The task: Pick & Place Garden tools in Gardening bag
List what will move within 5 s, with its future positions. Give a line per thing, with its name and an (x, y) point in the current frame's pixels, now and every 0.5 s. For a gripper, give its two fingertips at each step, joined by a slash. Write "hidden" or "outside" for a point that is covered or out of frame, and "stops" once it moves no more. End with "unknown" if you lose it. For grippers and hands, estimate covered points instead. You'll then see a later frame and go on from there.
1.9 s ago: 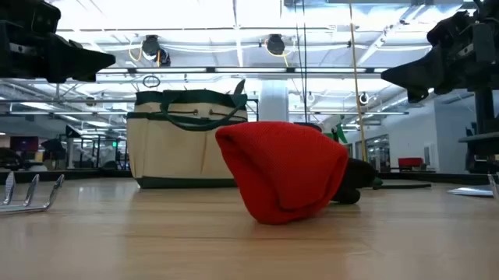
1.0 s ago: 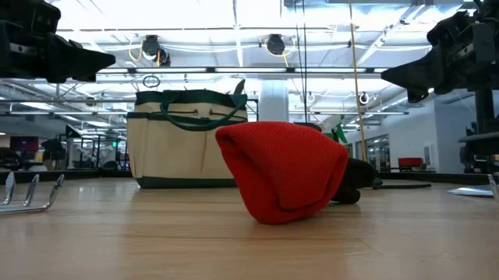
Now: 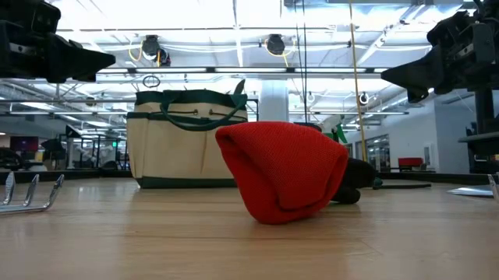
robot's left gripper: (114, 59)/(113, 59) (114, 59)/(113, 59) (114, 59)/(113, 59) (114, 59)/(113, 59) (114, 59)/(113, 59) (114, 59)/(113, 59) (114, 59)/(113, 59) (114, 59)/(113, 59) (114, 59)/(113, 59) (114, 58)/(113, 57) (116, 50)/(115, 49)
robot's right gripper: (384, 79)/(384, 79) (384, 79)/(384, 79) (384, 79)/(384, 79) (384, 79)/(384, 79) (384, 79)/(384, 79) (384, 79)/(384, 79) (384, 79)/(384, 79) (384, 79)/(384, 79) (383, 63)/(383, 63) (383, 63)/(383, 63) (381, 50)/(380, 51)

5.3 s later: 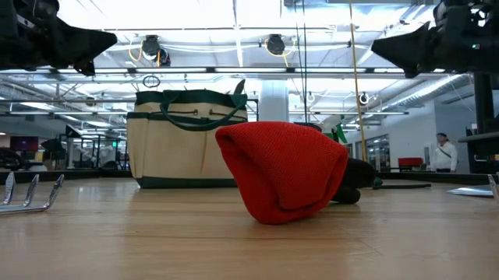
robot's left gripper: (115, 38)/(114, 37) (121, 42)/(116, 39) (122, 39)/(114, 32) (118, 24)/(114, 14) (132, 14)/(129, 6) (145, 21)/(142, 14) (149, 27)/(146, 21) stops
robot's right gripper: (373, 48)/(371, 52) (366, 50)/(367, 54) (363, 42)/(365, 47) (334, 52)/(337, 53) (328, 67)/(331, 65) (329, 97)/(330, 96) (330, 108)/(330, 107) (331, 109)/(332, 108) (335, 115)/(335, 113) (335, 114)/(336, 115) (337, 103)/(336, 104)

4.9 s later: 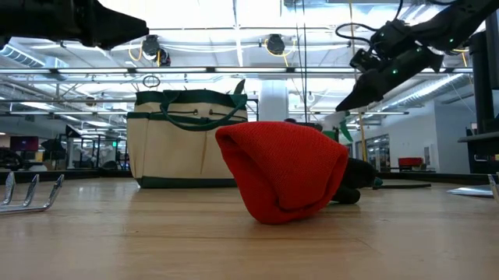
green spray bottle: (326, 148) (325, 147) (321, 146) (320, 146) (320, 146) (318, 142) (294, 86) (256, 23) (223, 33) (215, 89) (223, 106)
beige and green gardening bag: (188, 139) (188, 139) (188, 139) (188, 139) (188, 139) (188, 139) (188, 139) (188, 139) (188, 139) (188, 139) (200, 141)
robot's left gripper: (149, 29)/(146, 23) (149, 30)/(146, 24) (149, 30)/(146, 24) (149, 31)/(146, 25) (149, 33)/(146, 27) (149, 34)/(146, 27) (149, 34)/(146, 26) (149, 33)/(146, 25) (149, 29)/(146, 20) (150, 41)/(146, 32) (170, 72)/(163, 71)
robot's right gripper: (337, 105)/(337, 107) (335, 104)/(335, 102) (337, 112)/(335, 111) (333, 108)/(330, 107) (327, 111)/(324, 111) (327, 111)/(326, 111) (308, 54)/(308, 57) outside (260, 2)/(260, 6) (245, 52)/(246, 55) (248, 66)/(249, 68)

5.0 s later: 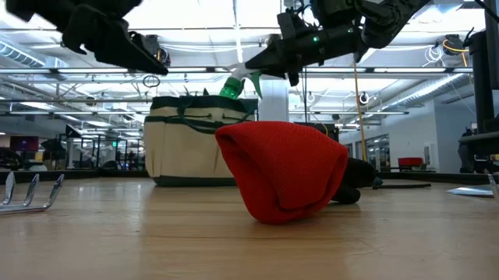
green spray bottle: (223, 106) (226, 109) (228, 110) (232, 112) (235, 114) (237, 115) (241, 117) (244, 122) stops
beige and green gardening bag: (200, 141) (200, 141) (206, 141) (221, 141) (227, 140) (227, 139) (230, 139) stops
robot's left gripper: (170, 72)/(163, 71) (178, 95)/(171, 100) (175, 103)/(171, 104) (207, 95)/(207, 95) (255, 75)/(255, 74) (252, 68)/(252, 67) (224, 76)/(224, 76) (211, 84)/(211, 84) (215, 86)/(208, 86) (221, 98)/(216, 98) (237, 83)/(237, 83)
robot's right gripper: (248, 66)/(249, 68) (250, 71)/(252, 74) (253, 74)/(255, 76) (255, 75)/(257, 78) (256, 79)/(258, 81) (255, 77)/(257, 79) (259, 75)/(262, 77) (264, 85)/(267, 87) (264, 85)/(267, 87) (262, 87)/(265, 89) (261, 81)/(264, 84)

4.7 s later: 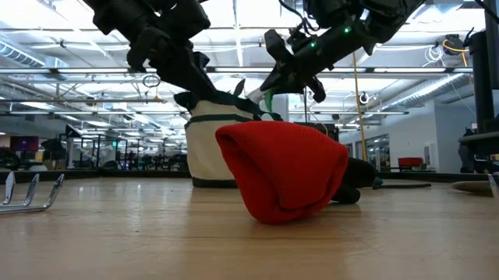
green spray bottle: (246, 128) (244, 120) (245, 118) (243, 117) (246, 128) (247, 132) (249, 135) hidden hidden hidden hidden
beige and green gardening bag: (232, 140) (234, 138) (240, 135) (243, 137) (246, 138) stops
robot's left gripper: (219, 96)/(217, 96) (250, 93)/(250, 93) (271, 80)/(271, 80) (272, 78)/(271, 77) (243, 57)/(245, 56) (215, 89)/(219, 88) (214, 107)/(218, 108) (237, 86)/(238, 86) (248, 67)/(247, 67) (266, 81)/(265, 81) (265, 98)/(262, 98)
robot's right gripper: (264, 89)/(267, 91) (260, 80)/(262, 83) (259, 80)/(262, 82) (257, 77)/(260, 79) (261, 88)/(264, 89) (261, 90)/(264, 92) (260, 93)/(264, 95) (257, 92)/(265, 96) (254, 89)/(260, 93) (268, 65)/(270, 70) (271, 82)/(270, 86)

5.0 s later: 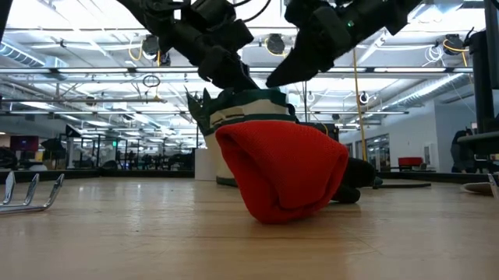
robot's left gripper: (265, 98)/(262, 98) (258, 106)/(256, 105) (254, 110)/(254, 110) (241, 114)/(241, 114) (244, 112)/(242, 113) (243, 113)/(239, 116) (239, 67)/(236, 70) (230, 49)/(227, 33) (248, 49)/(254, 23) (265, 120)/(282, 94) (293, 157)/(317, 126)
robot's right gripper: (271, 82)/(270, 86) (278, 93)/(277, 95) (279, 96)/(279, 96) (278, 95)/(278, 95) (279, 95)/(279, 95) (279, 95)/(279, 95) (279, 94)/(279, 94) (277, 90)/(275, 91) (281, 47)/(276, 51) (290, 38)/(285, 42) (290, 39)/(286, 43)

